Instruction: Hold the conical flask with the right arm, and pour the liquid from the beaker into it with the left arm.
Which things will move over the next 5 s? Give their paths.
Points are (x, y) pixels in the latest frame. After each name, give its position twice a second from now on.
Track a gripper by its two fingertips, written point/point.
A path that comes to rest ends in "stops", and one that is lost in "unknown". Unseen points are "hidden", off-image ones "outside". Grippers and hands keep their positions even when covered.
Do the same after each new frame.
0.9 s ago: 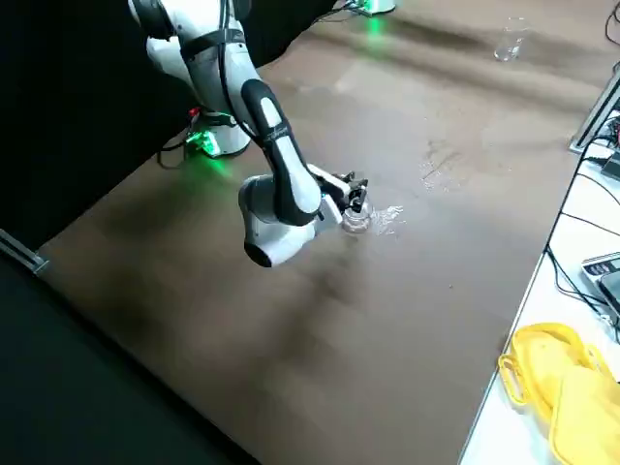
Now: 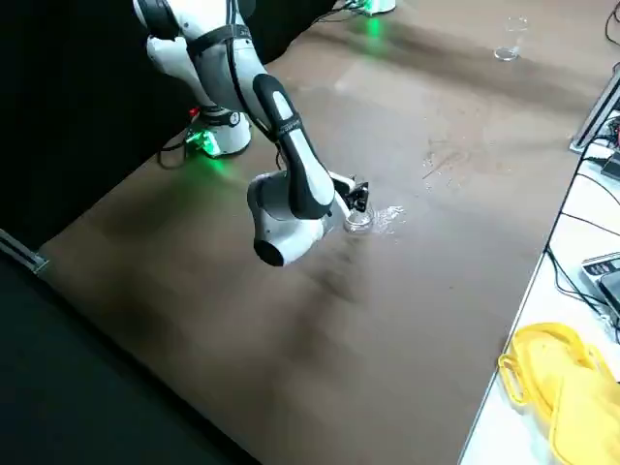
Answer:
black robot gripper: (367, 195)/(355, 189) (367, 195)/(355, 189) (367, 195)/(355, 190) (367, 196)/(355, 190) (368, 196)/(355, 189) (369, 197)/(357, 191) (372, 201)/(364, 196) (372, 209)/(367, 204) (371, 219)/(365, 215) (376, 219)/(370, 214) (394, 194)/(388, 190)

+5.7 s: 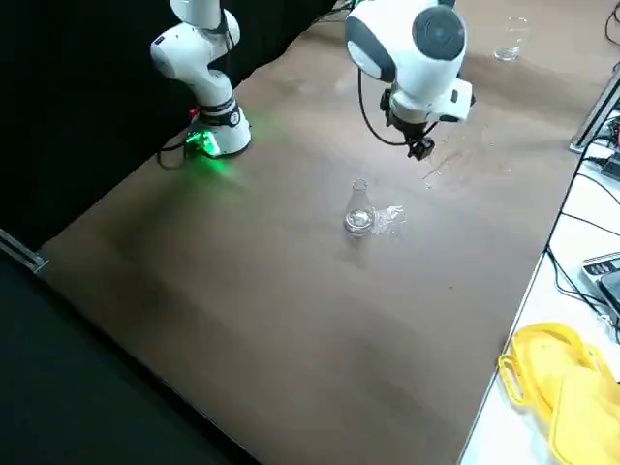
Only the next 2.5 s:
black robot gripper: (421, 159)/(415, 155) (408, 142)/(405, 138) (396, 126)/(396, 122) (389, 107)/(392, 103) (388, 86)/(390, 82) (386, 65)/(389, 61)

